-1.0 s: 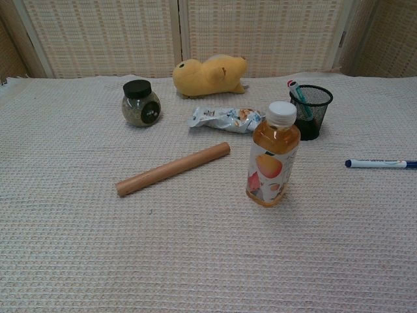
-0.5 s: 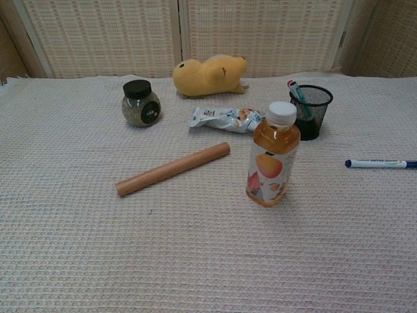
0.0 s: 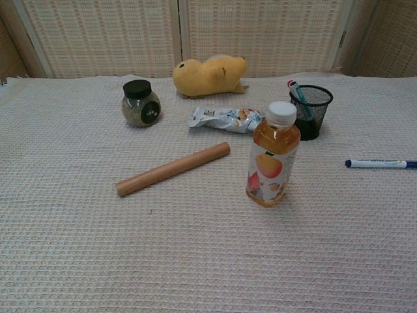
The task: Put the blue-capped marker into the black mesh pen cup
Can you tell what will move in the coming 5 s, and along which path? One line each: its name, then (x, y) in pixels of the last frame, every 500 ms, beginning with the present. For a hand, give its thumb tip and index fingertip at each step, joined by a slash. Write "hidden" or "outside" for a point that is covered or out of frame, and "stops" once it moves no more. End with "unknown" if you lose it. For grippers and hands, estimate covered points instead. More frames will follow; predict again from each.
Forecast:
blue-capped white marker: (383, 164) (383, 164) (383, 164) (383, 164) (383, 164) (385, 163) (377, 149) (339, 88) (322, 47) (333, 45) (331, 60)
five-fingered robot hand: outside outside (381, 152)/(363, 134) (364, 170)/(347, 153) (361, 170)/(350, 158) (362, 169)/(357, 159) (358, 152)/(354, 142) (322, 85)/(321, 71) (313, 33)/(314, 19) (327, 28)/(326, 11) (325, 45)/(323, 28)

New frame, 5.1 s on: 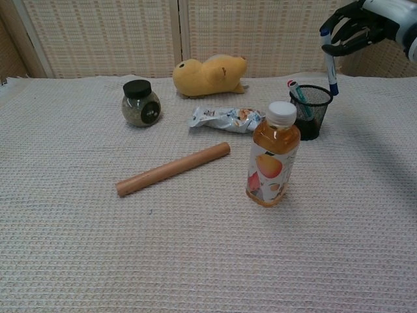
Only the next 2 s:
blue-capped white marker: (330, 63) (324, 69) (309, 75) (306, 99) (306, 100)
five-fingered robot hand: (323, 48)/(321, 31) (314, 59)/(311, 43) (302, 58)/(301, 43) (310, 63)/(306, 53) (319, 58)/(311, 45)

